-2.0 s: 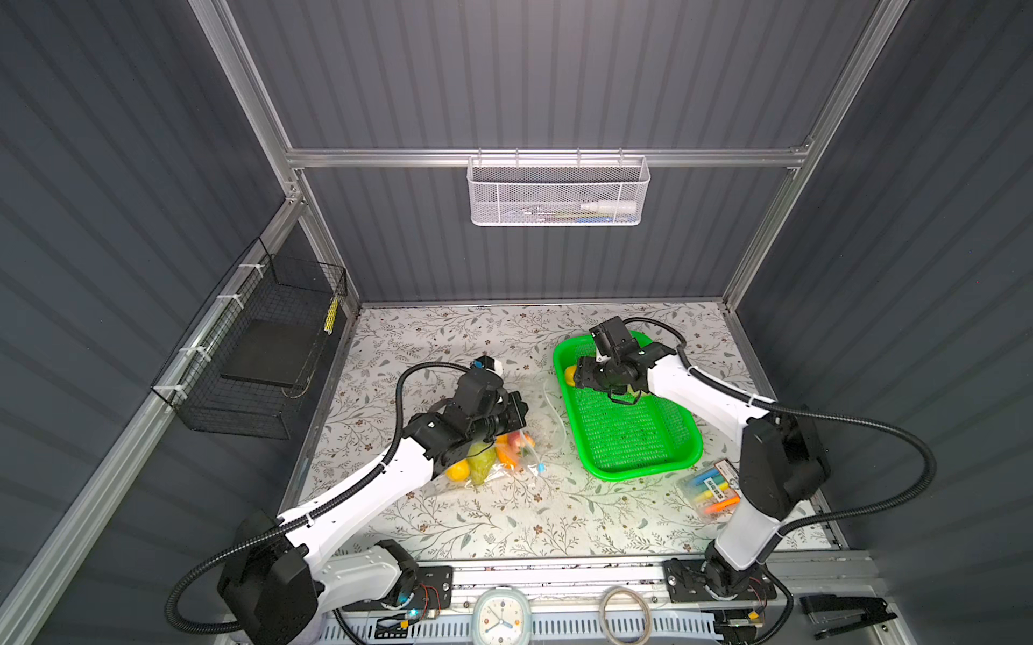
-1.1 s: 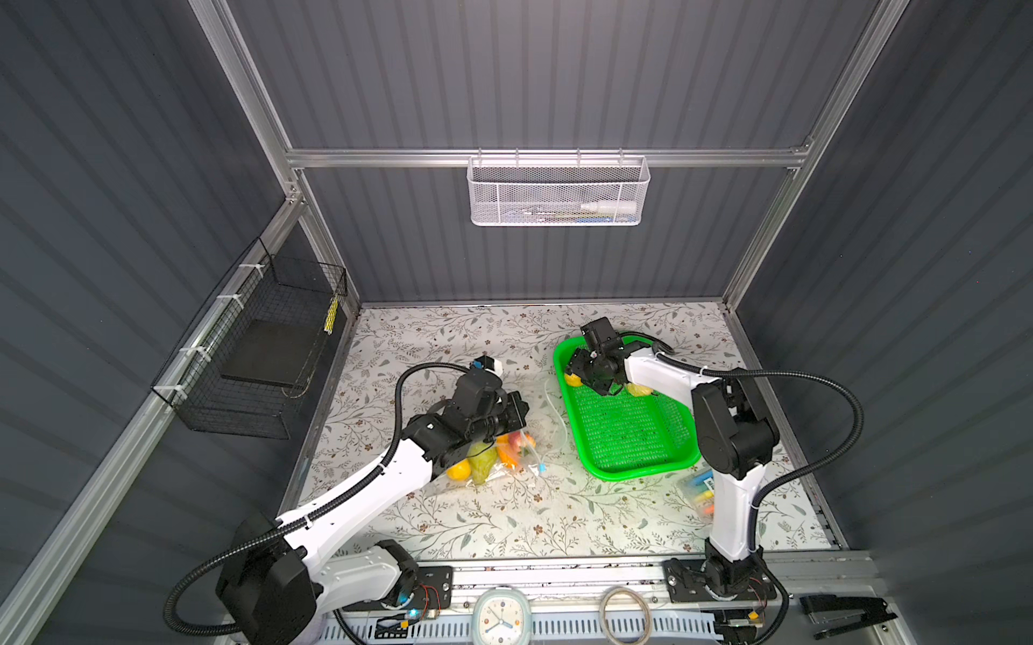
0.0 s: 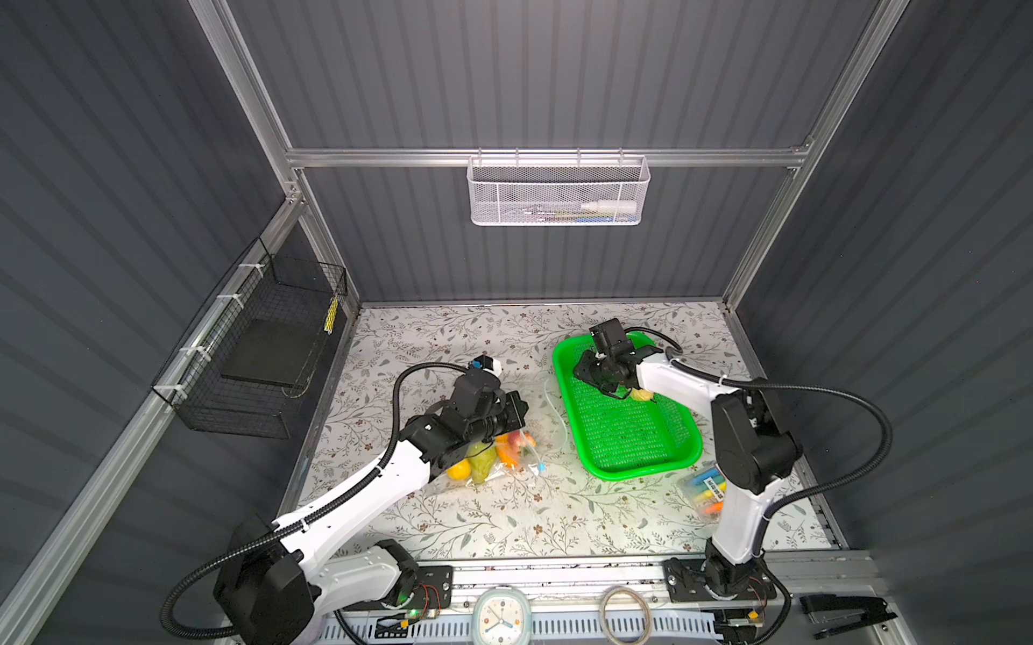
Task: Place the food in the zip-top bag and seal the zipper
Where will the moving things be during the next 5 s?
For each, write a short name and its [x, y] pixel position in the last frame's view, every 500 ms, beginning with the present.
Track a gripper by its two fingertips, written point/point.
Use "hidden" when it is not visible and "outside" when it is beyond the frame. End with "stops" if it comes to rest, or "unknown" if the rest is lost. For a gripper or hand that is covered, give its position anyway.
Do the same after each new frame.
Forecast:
clear zip-top bag: [499, 447] [499, 447] [499, 447] [499, 447] [499, 447] [499, 446] [499, 443] [499, 442] [503, 432] [516, 403] [500, 417]
yellow-orange toy fruit: [583, 371] [591, 382] [575, 402] [545, 411] [534, 423] [533, 427] [530, 425] [527, 423] [523, 413] [515, 382] hidden
robot's left gripper: [527, 407]/[527, 407] [527, 408]/[528, 408] [529, 410]/[530, 410] [529, 410]/[530, 410] [529, 410]/[530, 410] [527, 407]/[527, 407] [523, 405]/[524, 405] [519, 404]/[520, 404] [516, 402]/[516, 401] [497, 367]/[498, 367] [474, 362]/[474, 362]
robot's right gripper: [574, 371]/[589, 378] [592, 383]/[608, 387] [566, 413]/[580, 411] [537, 426]/[551, 423] [525, 427]/[541, 424] [525, 426]/[550, 419] [557, 413]/[579, 408] [547, 426]/[558, 425] [549, 416]/[550, 416] [550, 366]/[550, 366] [553, 371]/[554, 371]

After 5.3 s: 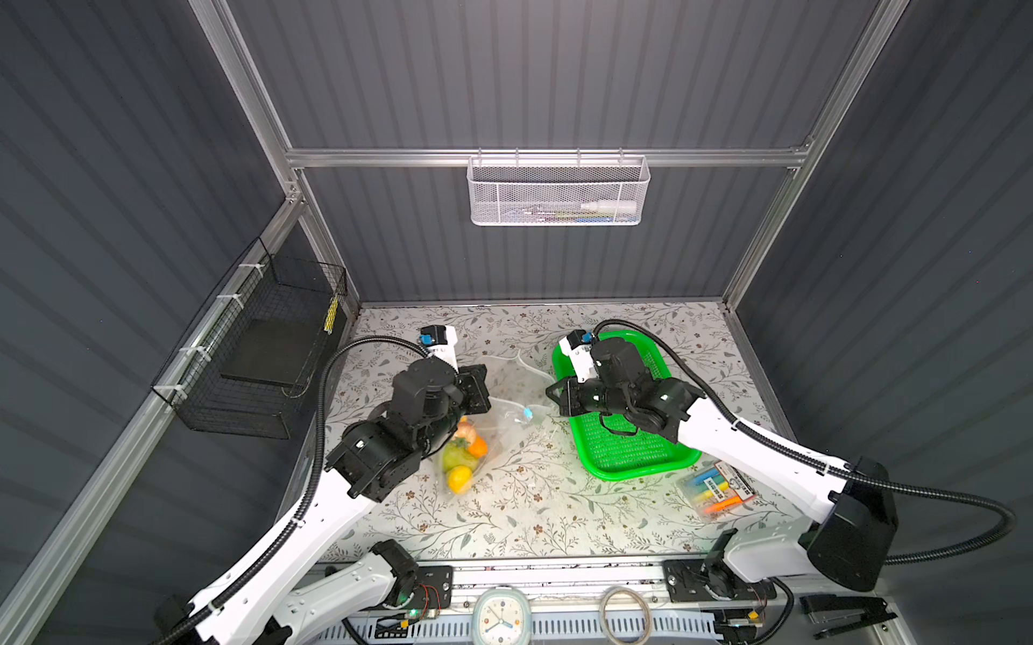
green toy fruit: hidden hidden [604, 366] [604, 366] [604, 366] [603, 366] [602, 364] [610, 361] [592, 369] [566, 386] [548, 403]
robot's left gripper: [483, 368]/[484, 368] [505, 382]/[506, 382] [519, 388]/[519, 388] [523, 390]/[524, 390] stops
robot's right gripper: [547, 392]/[548, 392] [545, 401]/[561, 399] [586, 365]/[623, 366] [594, 363]/[631, 361] [585, 363]/[618, 360] [581, 372]/[612, 369] [588, 370]/[611, 370] [601, 360]/[624, 362] [586, 373]/[605, 373] [544, 401]/[559, 396] [537, 411]/[557, 402]

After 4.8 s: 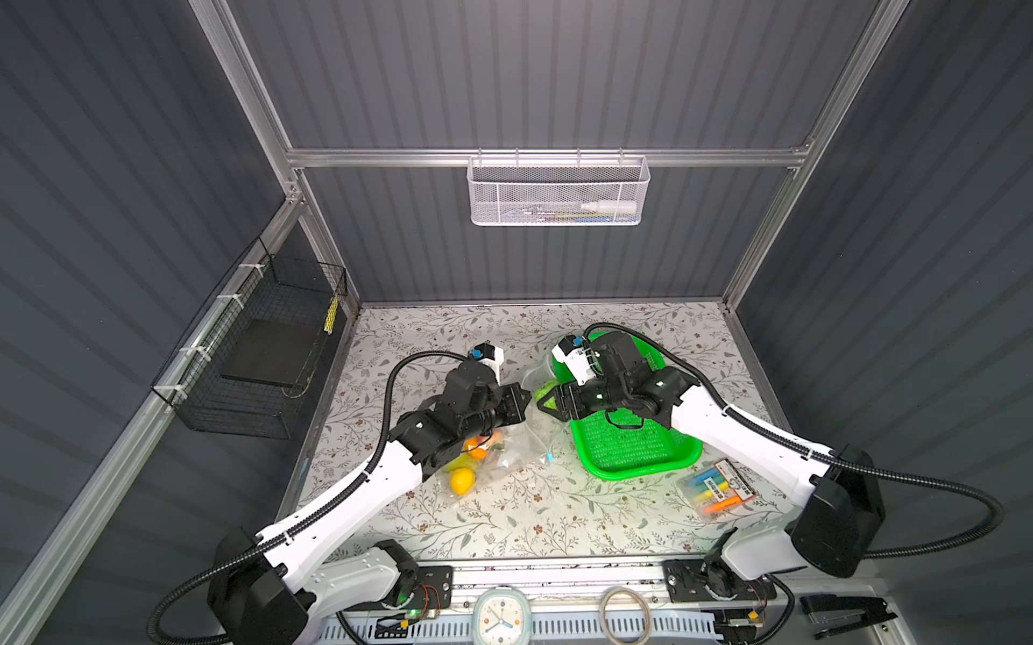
green toy fruit: [549, 398] [548, 412] [547, 417] [544, 414] [510, 440] [504, 453] stops
robot's right gripper: [539, 406]/[558, 399] [541, 421]/[563, 409] [542, 426]/[567, 410] [541, 427]/[568, 410] [532, 422]/[561, 404] [548, 400]/[576, 391] [607, 382]/[644, 383] [624, 386]/[662, 377] [621, 393]/[656, 381] [614, 399]/[648, 388] [616, 401]/[645, 392]

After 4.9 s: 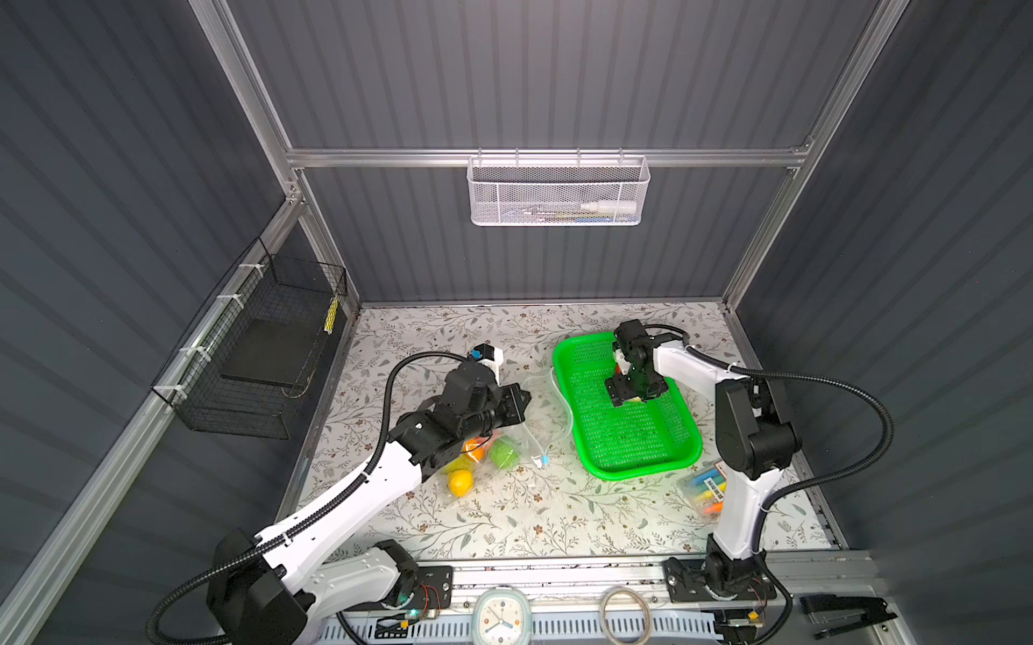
pale yellow toy potato: [639, 389] [639, 389] [628, 372] [605, 368] [565, 393] [545, 406] [540, 413] [537, 424] [513, 435] stops
robot's right gripper: [614, 401]/[646, 391] [623, 395]/[643, 390] [620, 381]/[641, 378] [597, 376]/[615, 373] [556, 407]/[571, 400] [537, 421]/[554, 412] [535, 428]/[554, 418] [533, 431]/[557, 417] [533, 425]/[560, 409] [578, 376]/[618, 371] [614, 373]/[652, 380]

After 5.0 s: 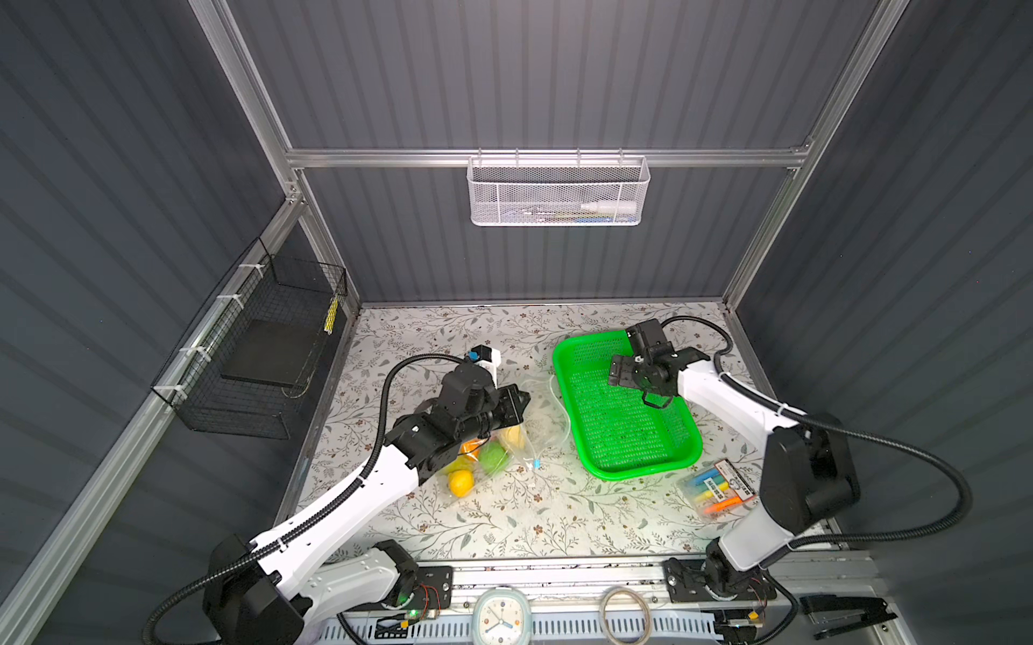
red toy strawberry: hidden [626, 369] [623, 372] [623, 372] [624, 366] [603, 377] [571, 402] [545, 418] [541, 423] [533, 434] [526, 438]
robot's right gripper: [614, 373]/[652, 380] [610, 366]/[645, 372] [609, 363]/[638, 369] [614, 366]/[636, 372] [615, 357]/[637, 363] [608, 361]/[628, 367] [559, 397]/[577, 394] [531, 418]/[551, 412] [533, 421]/[555, 415] [534, 423]/[562, 413] [538, 400]/[572, 388]

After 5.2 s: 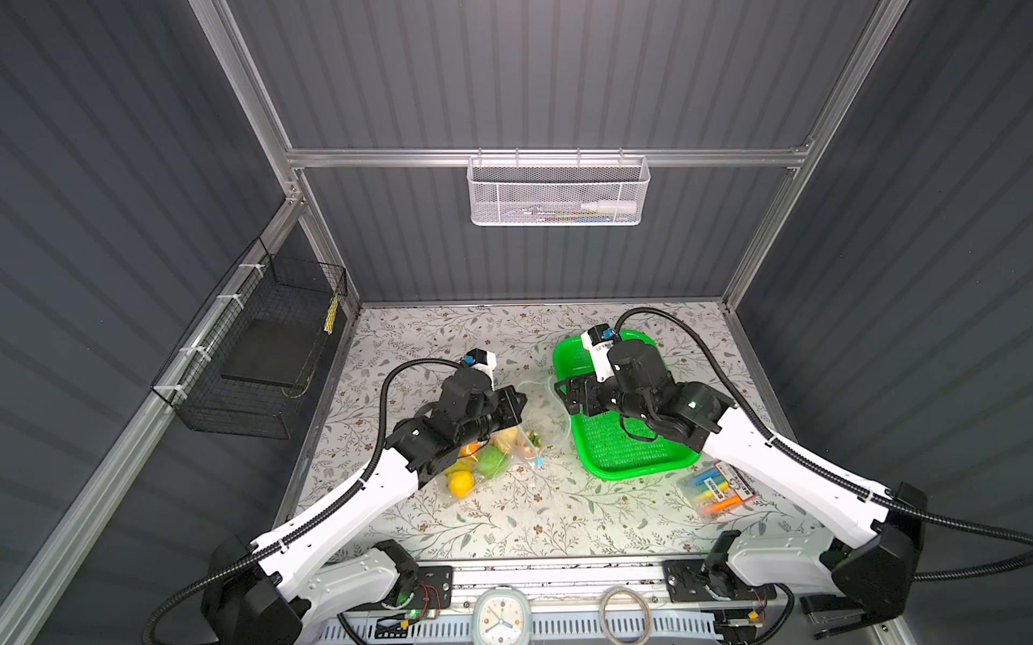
green plastic basket: [626, 410] [626, 410] [628, 406] [642, 393] [661, 389] stops
green toy fruit: [489, 461] [489, 461] [489, 461] [489, 461] [489, 461] [489, 461] [491, 461] [491, 461] [509, 453] [518, 447] [515, 447]
pale yellow toy potato: [505, 437] [500, 437] [500, 437] [500, 437] [500, 437] [505, 437] [508, 437] [508, 437] [525, 428] [533, 429] [529, 435]
robot's left gripper: [524, 397]/[525, 397] [515, 394]/[515, 394] [513, 395]/[513, 395] [513, 395]/[513, 395] [513, 396]/[514, 396] [527, 396]/[528, 396] [534, 398]/[535, 398] [535, 399]/[536, 399] [542, 385]/[543, 385] [551, 376]/[573, 372] [501, 347]/[535, 350]
robot's right gripper: [556, 386]/[590, 377] [573, 414]/[592, 411] [568, 422]/[582, 419] [586, 409]/[596, 408] [604, 403]/[621, 401] [589, 388]/[611, 375] [556, 455]/[564, 428] [545, 452]/[549, 437] [545, 439]/[545, 439] [547, 423]/[548, 422] [533, 387]/[534, 386]

